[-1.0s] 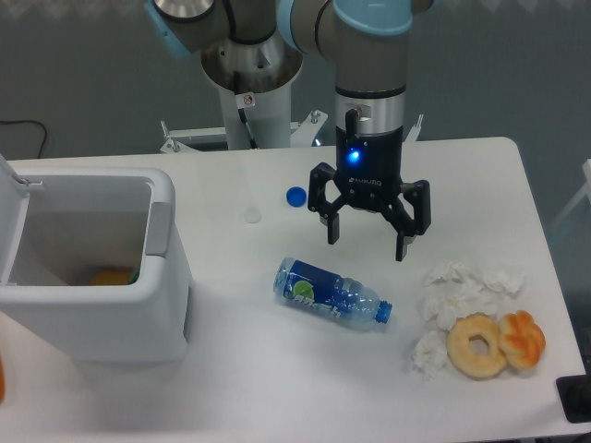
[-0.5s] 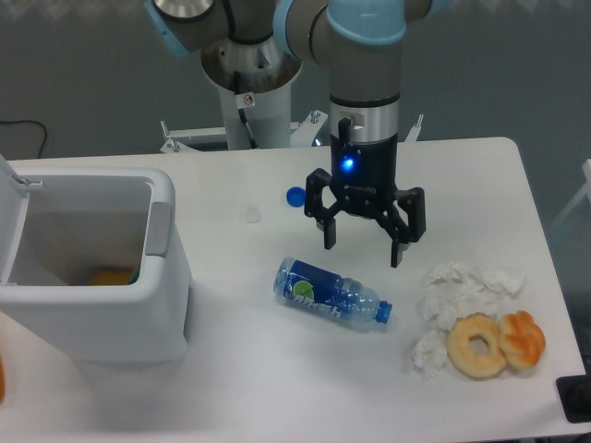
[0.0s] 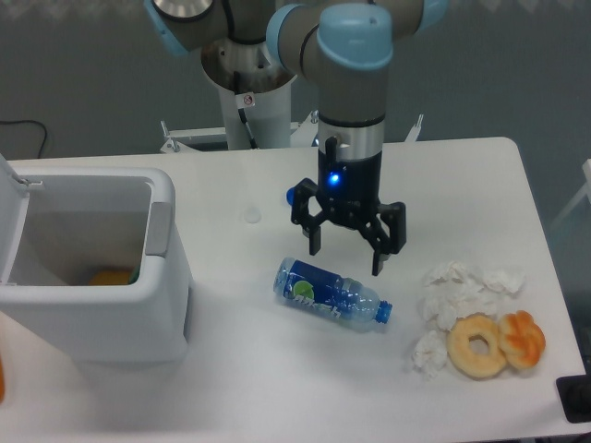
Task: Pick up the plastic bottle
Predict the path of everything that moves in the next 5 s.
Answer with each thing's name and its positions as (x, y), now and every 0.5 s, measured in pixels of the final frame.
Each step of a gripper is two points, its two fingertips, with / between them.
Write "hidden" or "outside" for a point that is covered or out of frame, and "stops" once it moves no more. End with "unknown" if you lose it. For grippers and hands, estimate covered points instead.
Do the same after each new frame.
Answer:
gripper: (372, 273)/(315, 254) (348, 284)/(301, 256) (336, 290)/(310, 252) (327, 302)/(316, 257) (315, 305)/(307, 261) (312, 305)/(304, 261) (307, 304)/(299, 260) (303, 306)/(294, 263) stops

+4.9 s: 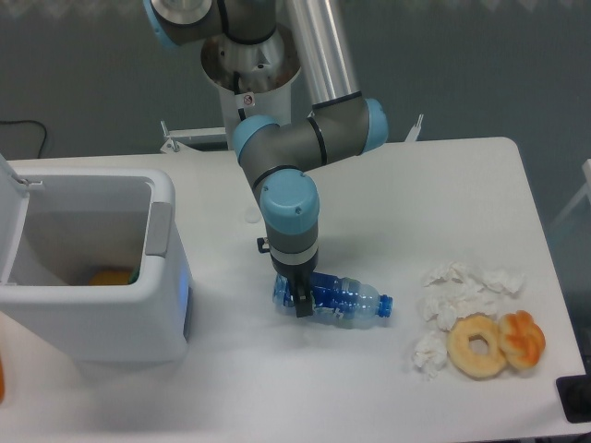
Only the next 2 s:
blue plastic bottle: (330, 296) (333, 292) (335, 287) (338, 283) (341, 279)
gripper: (302, 308)/(293, 265) (302, 304)/(295, 272) (306, 307)/(298, 275) (319, 301)/(304, 269) (329, 302)/(302, 272)

